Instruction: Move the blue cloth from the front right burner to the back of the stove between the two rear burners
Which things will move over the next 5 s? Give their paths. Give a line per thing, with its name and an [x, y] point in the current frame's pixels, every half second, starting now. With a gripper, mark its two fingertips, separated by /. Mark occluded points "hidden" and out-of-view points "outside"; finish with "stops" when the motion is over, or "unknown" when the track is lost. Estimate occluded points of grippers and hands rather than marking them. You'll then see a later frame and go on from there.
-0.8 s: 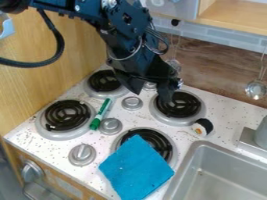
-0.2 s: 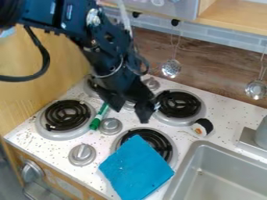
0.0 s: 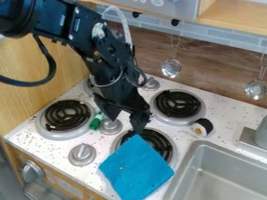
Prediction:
blue cloth: [136, 170] [136, 170] [136, 170] [136, 170] [136, 170] [136, 170] [136, 170] [136, 169] [140, 167] [139, 144] [140, 126]
black robot gripper: [113, 121]/[139, 134] [111, 130]/[135, 144] [111, 139]/[133, 153] [116, 145]/[136, 159] [117, 151]/[137, 165] [117, 158]/[136, 173] [120, 167]/[136, 181] [125, 169]/[132, 176] [132, 168]/[135, 170] [131, 144]/[134, 146] [132, 126]/[135, 128]

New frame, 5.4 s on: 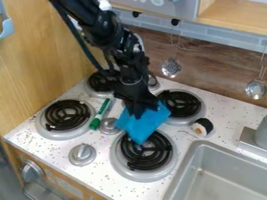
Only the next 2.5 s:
blue cloth: [142, 118] [142, 113] [143, 109] [144, 105] [148, 95] [147, 96]
black robot gripper: [136, 117]/[139, 119] [137, 115]/[140, 116] [139, 111]/[142, 112] [141, 106]/[145, 107] [144, 96]/[148, 97] [143, 98]/[146, 99]

